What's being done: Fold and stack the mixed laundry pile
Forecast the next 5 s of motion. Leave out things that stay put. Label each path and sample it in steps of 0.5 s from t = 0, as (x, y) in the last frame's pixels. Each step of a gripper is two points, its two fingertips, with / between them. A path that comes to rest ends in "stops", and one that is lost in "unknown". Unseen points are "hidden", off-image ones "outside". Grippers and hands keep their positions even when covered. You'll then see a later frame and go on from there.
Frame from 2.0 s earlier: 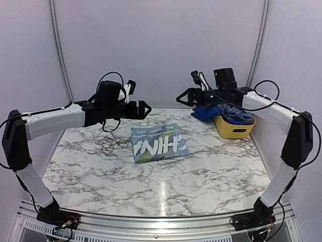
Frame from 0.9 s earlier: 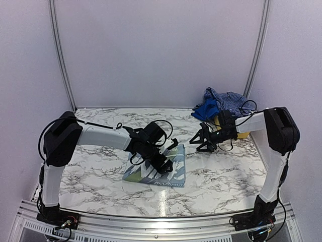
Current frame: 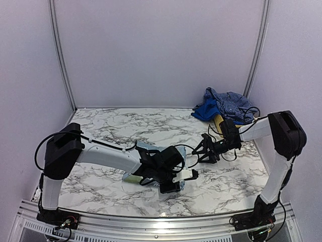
light blue printed T-shirt: (156, 165) (158, 166) (160, 166) (161, 166) (168, 163) (181, 156) (195, 149) (179, 154) (162, 160) (145, 166) (145, 167)
robot's left gripper: (178, 184)/(179, 191) (184, 176)/(184, 176) (186, 171)/(186, 171) (186, 171)/(187, 172) (156, 132)/(173, 143) (124, 140)/(143, 144) (103, 135)/(122, 137) (89, 145)/(108, 141) (133, 163)/(146, 163) (124, 158)/(133, 157) (116, 151)/(128, 149)
robot's right gripper: (192, 153)/(198, 161) (186, 155)/(193, 165) (181, 155)/(187, 166) (178, 154)/(180, 158) (184, 153)/(184, 153) (211, 123)/(211, 123) (178, 140)/(178, 140) (130, 164)/(141, 159) (173, 148)/(179, 148) (159, 172)/(165, 171) (172, 165)/(178, 167)

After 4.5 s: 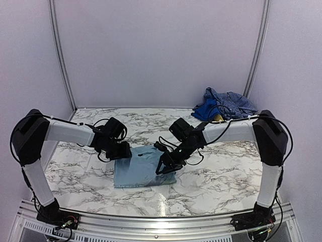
light blue printed T-shirt: (144, 167) (145, 166) (146, 166) (150, 167) (155, 168) (177, 171) (196, 173) (208, 171) (225, 166) (228, 164) (235, 161)
robot's left gripper: (122, 157)/(131, 156) (116, 152)/(128, 150) (117, 161)/(129, 160) (112, 154)/(130, 152) (103, 146)/(121, 142) (103, 145)/(121, 142) (104, 143)/(122, 140) (103, 140)/(121, 138) (101, 138)/(119, 135) (98, 136)/(115, 133) (97, 136)/(115, 133)
robot's right gripper: (158, 172)/(164, 172) (172, 168)/(178, 170) (166, 176)/(167, 176) (186, 170)/(194, 171) (146, 159)/(158, 156) (187, 180)/(199, 175) (180, 154)/(194, 151) (179, 176)/(193, 173) (205, 169)/(217, 165) (208, 170)/(219, 163) (220, 161)/(231, 154)

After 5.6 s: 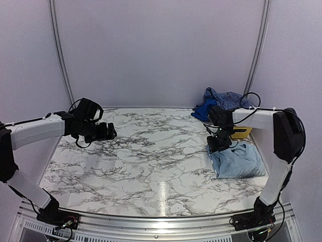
dark blue checked shirt: (231, 105) (231, 105) (231, 105) (231, 105) (231, 105) (231, 105) (231, 105) (231, 105) (231, 104) (231, 103) (239, 74)
robot's left gripper: (99, 138)/(116, 135) (98, 138)/(116, 134) (98, 137)/(115, 134) (98, 138)/(115, 134) (98, 138)/(115, 133) (99, 138)/(116, 133) (99, 138)/(116, 134) (98, 134)/(115, 130) (94, 124)/(111, 118) (92, 123)/(109, 116) (91, 121)/(109, 115)
robot's right gripper: (211, 152)/(218, 150) (212, 145)/(217, 144) (215, 144)/(215, 144) (205, 140)/(210, 140) (206, 144)/(215, 146) (210, 158)/(218, 156) (225, 161)/(232, 159) (218, 102)/(237, 100) (239, 101)/(255, 102) (246, 107)/(247, 107) (254, 43)/(255, 43)

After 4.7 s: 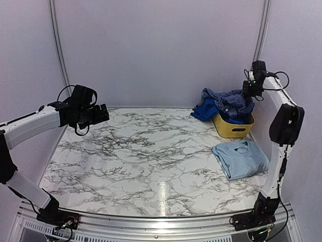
dark blue checked shirt: (231, 103) (220, 71) (140, 86) (152, 157) (156, 170) (154, 166) (154, 161) (155, 157) (158, 148) (159, 130) (158, 121)
robot's left gripper: (90, 121)/(108, 114) (91, 120)/(108, 113) (76, 114)/(93, 104) (77, 123)/(93, 114) (116, 172)/(132, 177) (122, 181)/(136, 190) (112, 148)/(129, 148) (91, 180)/(109, 175) (117, 138)/(117, 138) (127, 75)/(127, 75) (128, 68)/(128, 68)
robot's right gripper: (246, 93)/(247, 93) (233, 19)/(234, 20) (163, 17)/(163, 17) (181, 103)/(196, 104) (169, 163)/(178, 157) (175, 164)/(185, 157) (165, 157)/(173, 148) (145, 157)/(153, 149) (150, 150)/(159, 137) (145, 154)/(158, 137) (162, 117)/(180, 104)

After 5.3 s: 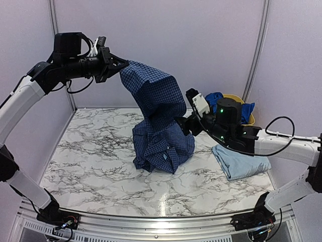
dark blue checked shirt: (159, 119) (157, 117) (161, 117) (173, 120) (183, 123) (181, 124) (170, 128) (173, 135) (174, 137) (167, 126) (153, 101)
robot's left gripper: (128, 64)/(128, 64) (129, 59)/(129, 59) (134, 61)/(136, 59) (111, 127)/(128, 129) (137, 149)/(152, 148) (147, 156)/(151, 156) (99, 142)/(112, 140) (119, 161)/(130, 165) (129, 166)/(136, 173) (129, 159)/(129, 159) (94, 76)/(94, 76)
robot's right gripper: (175, 118)/(192, 105) (168, 112)/(176, 108) (186, 78)/(186, 78) (190, 74)/(190, 74) (200, 69)/(200, 69) (201, 71)/(201, 71) (199, 83)/(199, 83) (193, 98)/(193, 98) (191, 100)/(191, 100) (194, 99)/(194, 99) (195, 49)/(195, 49)

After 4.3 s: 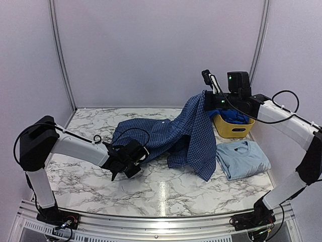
dark blue checked shirt: (174, 138) (160, 113) (145, 88) (134, 76) (140, 118) (147, 149) (153, 156) (151, 155) (142, 149) stops
robot's left gripper: (132, 162)/(134, 165) (114, 120)/(114, 120) (80, 35)/(80, 35) outside (75, 38)/(75, 38) (87, 90)/(104, 89) (101, 132)/(118, 132) (100, 141)/(110, 140) (93, 128)/(109, 125) (90, 117)/(107, 113) (89, 119)/(106, 115)
robot's right gripper: (192, 100)/(192, 100) (193, 83)/(193, 83) (200, 25)/(200, 25) outside (203, 44)/(203, 44) (187, 100)/(201, 100) (190, 109)/(203, 111) (188, 138)/(198, 139) (183, 145)/(190, 147) (174, 149)/(180, 151) (172, 149)/(172, 149)

